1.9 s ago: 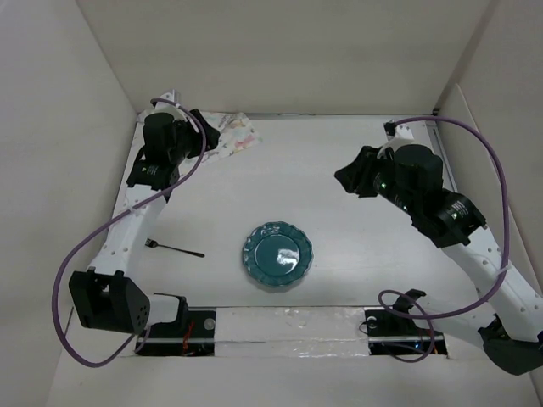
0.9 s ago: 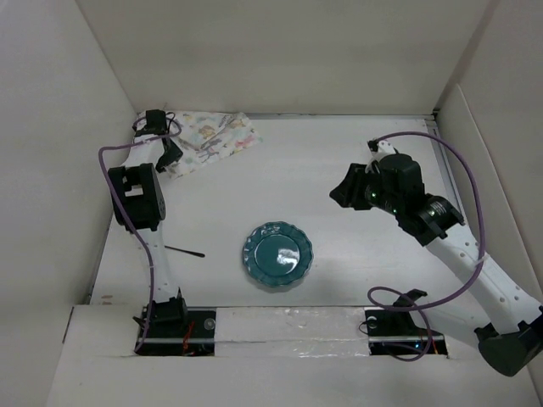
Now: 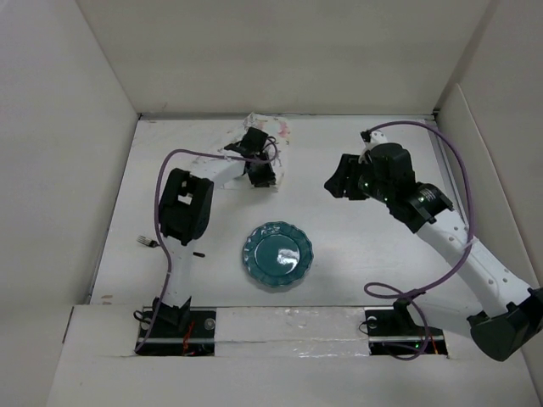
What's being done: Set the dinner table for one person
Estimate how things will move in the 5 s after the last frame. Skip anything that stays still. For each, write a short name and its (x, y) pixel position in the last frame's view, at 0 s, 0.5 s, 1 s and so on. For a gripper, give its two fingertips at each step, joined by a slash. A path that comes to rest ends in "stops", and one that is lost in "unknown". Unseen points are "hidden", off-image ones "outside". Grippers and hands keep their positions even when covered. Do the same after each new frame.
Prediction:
animal-print cloth placemat: (253, 155) (249, 165) (249, 165) (249, 165) (258, 165) (262, 170) (263, 172) (263, 172) (263, 172) (264, 168) (267, 155)
robot's left gripper: (268, 184)/(273, 182) (250, 154)/(263, 150) (234, 171)/(254, 171) (236, 171)/(255, 172) (244, 160)/(246, 160) (184, 132)/(191, 130) (218, 174)/(226, 173) (231, 207)/(241, 208) (231, 210)/(234, 210) (220, 189)/(222, 189) (150, 105)/(152, 104)
robot's right gripper: (325, 184)/(339, 184) (315, 189)/(320, 190) (291, 197)/(305, 198) (293, 191)/(293, 191) (308, 188)/(308, 188) (326, 177)/(326, 177) (325, 183)/(325, 183) (326, 187)/(326, 187) (327, 189)/(327, 189) (330, 183)/(330, 183) (355, 125)/(355, 125)

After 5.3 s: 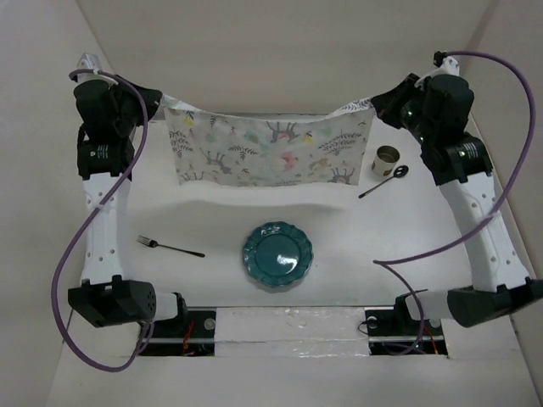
animal-print cloth placemat: (268, 148) (269, 135) (270, 133) (272, 172) (274, 181) (275, 186) stops
teal plate: (277, 254) (277, 254) (277, 254) (277, 254) (277, 254) (277, 254) (277, 254) (277, 254) (277, 254) (270, 248) (277, 212)
robot's left gripper: (157, 92)/(159, 90) (168, 77)/(169, 75) (184, 176)/(185, 175) (190, 204)/(191, 202) (188, 220)/(189, 218) (187, 227)/(189, 225) (181, 219)/(187, 212) (219, 161)/(221, 160) (221, 146)/(230, 145) (233, 159)/(244, 159) (217, 145)/(236, 143)
robot's right gripper: (373, 98)/(373, 98) (366, 69)/(366, 69) (351, 176)/(351, 176) (353, 200)/(353, 200) (361, 211)/(361, 211) (362, 220)/(362, 220) (360, 216)/(372, 223) (320, 229)/(327, 231) (298, 254)/(308, 258) (297, 252)/(297, 252) (302, 211)/(302, 211)

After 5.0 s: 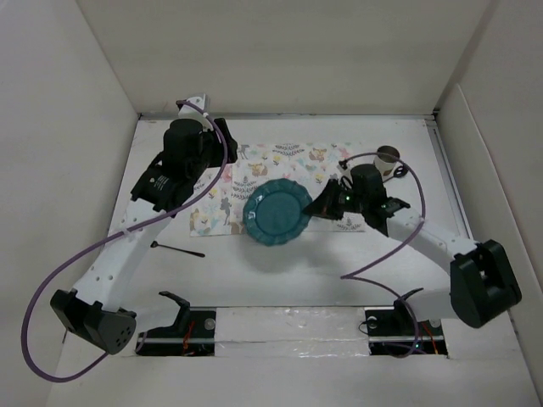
teal plate: (277, 212) (271, 178) (273, 184) (274, 188) stops
cream and brown metal cup: (386, 160) (386, 160) (386, 160) (386, 160) (385, 160) (381, 156) (347, 126) (338, 143) (346, 155) (365, 161) (371, 156)
robot's left gripper: (217, 145)/(236, 143) (221, 156)/(239, 154) (225, 159)/(243, 158) (248, 164)/(251, 164) (283, 184)/(294, 188) (281, 185)/(291, 188) (259, 165)/(270, 166) (260, 169)/(271, 170) (261, 170)/(272, 171) (268, 171)/(272, 171) (268, 173)/(272, 173)
robot's right gripper: (302, 211)/(302, 211) (293, 178)/(293, 178) (297, 194)/(307, 201) (380, 144)/(380, 144) (392, 156)/(400, 162) (396, 155)/(396, 155) (359, 123)/(359, 123) (348, 144)/(348, 144) (362, 151)/(363, 151) (386, 178)/(390, 181) (386, 161)/(395, 170)

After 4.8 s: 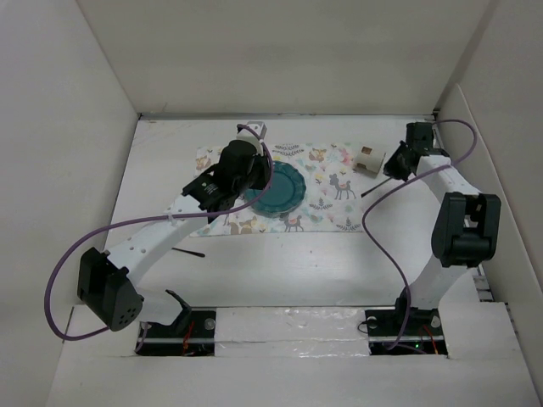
cream and brown metal cup: (369, 160) (373, 149) (376, 138) (375, 137) (342, 138) (343, 151) stops
robot's left gripper: (268, 171)/(272, 171) (268, 173)/(272, 174) (268, 182)/(272, 183) (270, 179)/(274, 180) (268, 175)/(272, 175) (263, 178)/(267, 178) (264, 180)/(268, 180) (264, 180)/(269, 180) (263, 174)/(270, 175) (261, 173)/(270, 174) (258, 172)/(267, 173)
robot's right gripper: (387, 172)/(387, 173) (380, 151)/(390, 162) (377, 130)/(384, 138) (374, 131)/(374, 131) (338, 132)/(338, 132) (336, 147)/(336, 147) (330, 148)/(336, 149) (345, 132)/(356, 134) (391, 173)/(397, 178) (384, 180)/(390, 184) (397, 174)/(397, 174)

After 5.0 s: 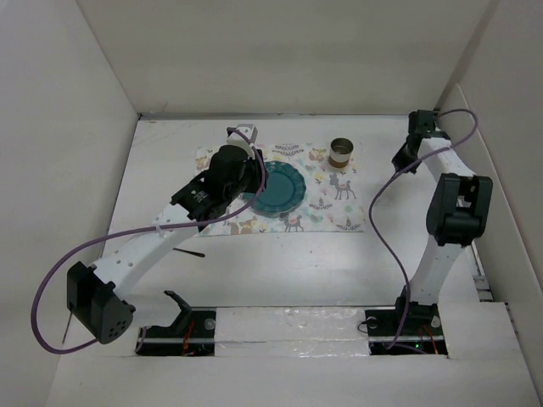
black spoon: hidden (331, 149) (316, 189) stops
black fork: (171, 247) (171, 247) (171, 247) (171, 247) (171, 247) (171, 247) (170, 247) (184, 227) (224, 171) (231, 184) (229, 189)
robot's left gripper: (258, 172)/(267, 173) (238, 156)/(245, 154) (200, 197)/(206, 193) (176, 231)/(185, 221) (174, 237)/(183, 224) (163, 257)/(168, 242) (167, 258)/(171, 247) (166, 241)/(167, 239) (222, 162)/(224, 161) (230, 178)/(233, 178) (227, 188)/(230, 188)
robot's right gripper: (399, 170)/(399, 170) (332, 147)/(332, 147) (315, 185)/(315, 185) (317, 185)/(321, 186) (306, 173)/(306, 173) (307, 197)/(308, 197) (304, 204)/(306, 204) (308, 203)/(311, 203) (331, 187)/(331, 187) (348, 184)/(357, 186) (349, 187)/(358, 189)

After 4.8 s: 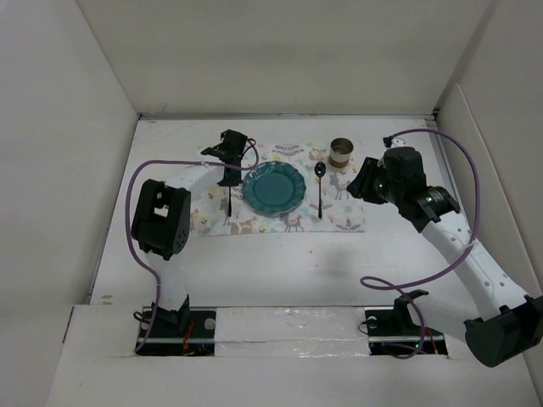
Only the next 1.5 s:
robot's left gripper: (229, 184)/(232, 184) (226, 191)/(231, 191) (216, 158)/(228, 156) (163, 141)/(187, 129)
robot's right gripper: (349, 187)/(358, 189) (348, 189)/(357, 191) (349, 182)/(349, 182) (394, 133)/(415, 141)

